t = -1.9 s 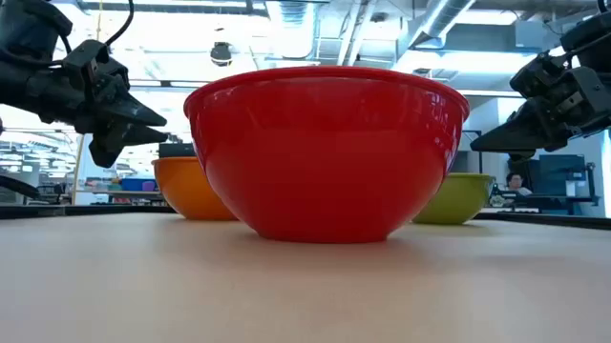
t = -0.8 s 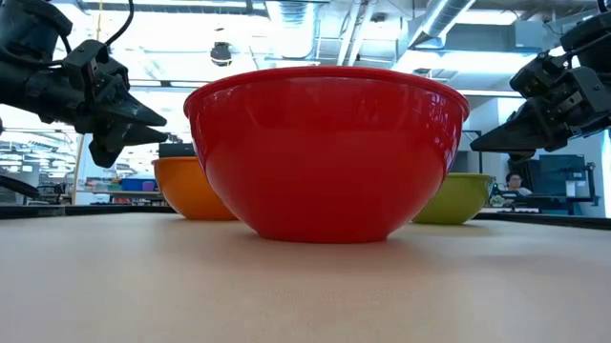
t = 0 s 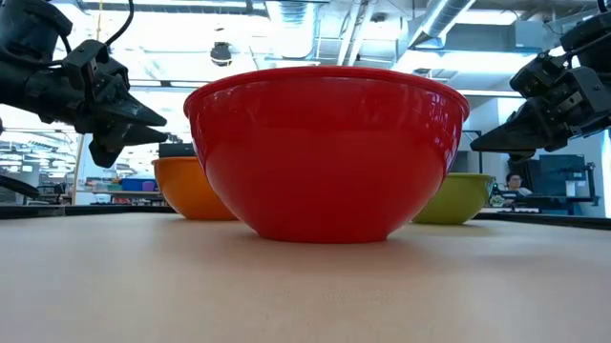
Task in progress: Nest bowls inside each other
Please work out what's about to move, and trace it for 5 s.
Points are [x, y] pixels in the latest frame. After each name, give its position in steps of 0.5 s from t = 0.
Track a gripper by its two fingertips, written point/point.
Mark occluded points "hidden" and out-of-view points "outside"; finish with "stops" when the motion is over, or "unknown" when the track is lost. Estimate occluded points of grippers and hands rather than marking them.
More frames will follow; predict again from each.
robot's right gripper: [459, 154]/[459, 155] [459, 155]/[459, 155] [452, 129]/[452, 130] [400, 79]/[400, 80] [299, 106]/[305, 110] [260, 131]/[280, 139] [263, 154]/[284, 160] [257, 172]/[279, 178] [262, 174]/[267, 176] [280, 156]/[281, 157] [311, 105]/[312, 106]

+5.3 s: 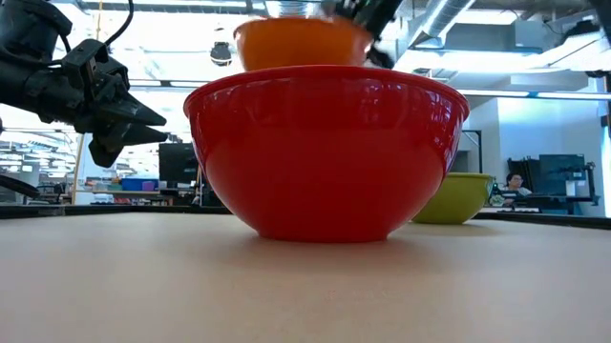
orange bowl: [304, 55] [323, 25] [317, 69] hidden hidden hidden hidden hidden hidden hidden hidden
robot's right gripper: [329, 70]/[330, 71] [345, 39]/[346, 40] [328, 102]/[330, 103] [336, 147]/[337, 148] [333, 148]/[336, 149] [332, 147]/[339, 151] [337, 143]/[352, 152] [346, 115]/[364, 129] [392, 100]/[406, 108] [440, 138]/[456, 139] [451, 179]/[468, 181]

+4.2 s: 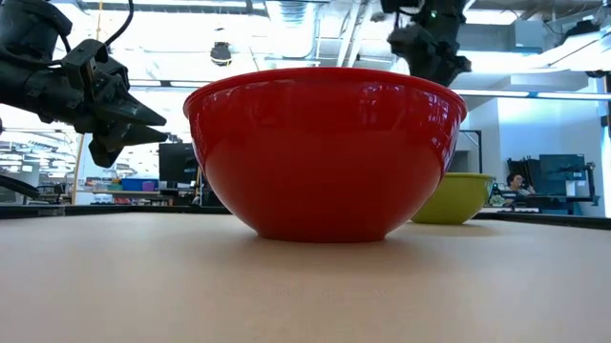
lime green bowl: [443, 198] [443, 198] [443, 198] [437, 198] hidden [348, 84] [323, 94] [311, 125] hidden hidden hidden
robot's right gripper: [407, 104]/[421, 108] [452, 158]/[469, 158] [452, 186]/[469, 188] [454, 190]/[456, 190] [433, 163]/[434, 163] [376, 98]/[377, 98] [351, 103]/[352, 104] [365, 138]/[366, 139] [370, 160]/[372, 161] [363, 156]/[377, 163] [346, 131]/[363, 142]

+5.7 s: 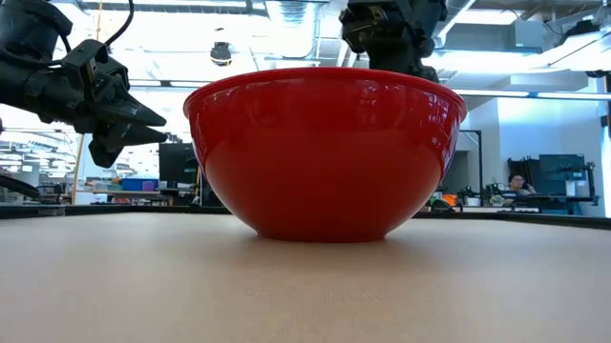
large red bowl: [325, 154] [325, 154] [325, 154] [322, 153] [307, 148] stops
robot's left gripper: [164, 137]/[163, 125] [164, 137]/[163, 125] [163, 138]/[163, 127] [163, 141]/[163, 130] [163, 144]/[162, 133] [163, 144]/[162, 133] [164, 140]/[167, 123] [137, 52]/[133, 34] [18, 92]/outside outside outside
robot's right gripper: [356, 116]/[365, 124] [276, 38]/[286, 60] outside/[143, 13] outside/[31, 79] outside/[24, 67] outside outside outside outside outside outside

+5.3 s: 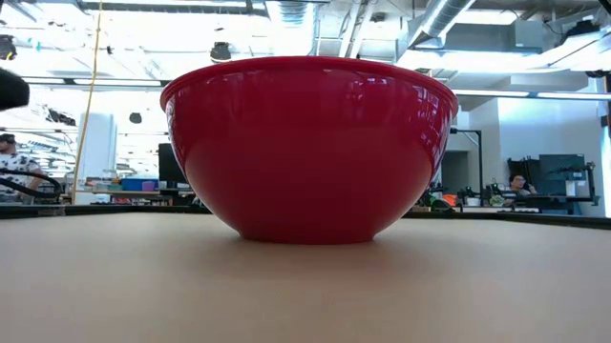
teal bowl: hidden [31, 57] [133, 44] [178, 34] [222, 24] hidden hidden hidden hidden hidden hidden
robot's left gripper: outside [50, 101]/[50, 101] [132, 80]/[132, 80] [176, 59]/[176, 59] [189, 50]/[192, 45] [180, 5]/outside outside [137, 34]/[141, 6] stops
robot's right gripper: outside outside outside/[258, 16] [228, 16]/[263, 42] [266, 46]/[268, 48] [331, 63]/[332, 64] [339, 96]/[340, 96] [328, 143]/[329, 143] [319, 169]/[322, 170] [329, 168]/[339, 169] [329, 130]/[348, 135]

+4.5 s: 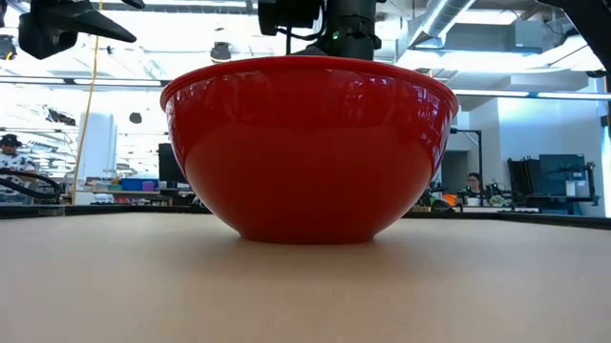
small pink bowl: hidden hidden hidden hidden hidden hidden hidden hidden hidden [601, 11] [347, 75]
robot's left gripper: [136, 35]/[141, 7] [137, 34]/[141, 7] [137, 34]/[141, 7] [143, 37]/[146, 12] [194, 21]/outside [165, 47]/[163, 23] [148, 79]/[147, 58] [151, 89]/[152, 73] [156, 95]/[155, 85] [157, 97]/[147, 85] [155, 104]/[144, 91]
robot's right gripper: [329, 168]/[339, 169] [329, 130]/[348, 135] [335, 111]/[348, 115] [407, 34]/[408, 36] outside outside outside outside outside outside [365, 85]/[365, 85]

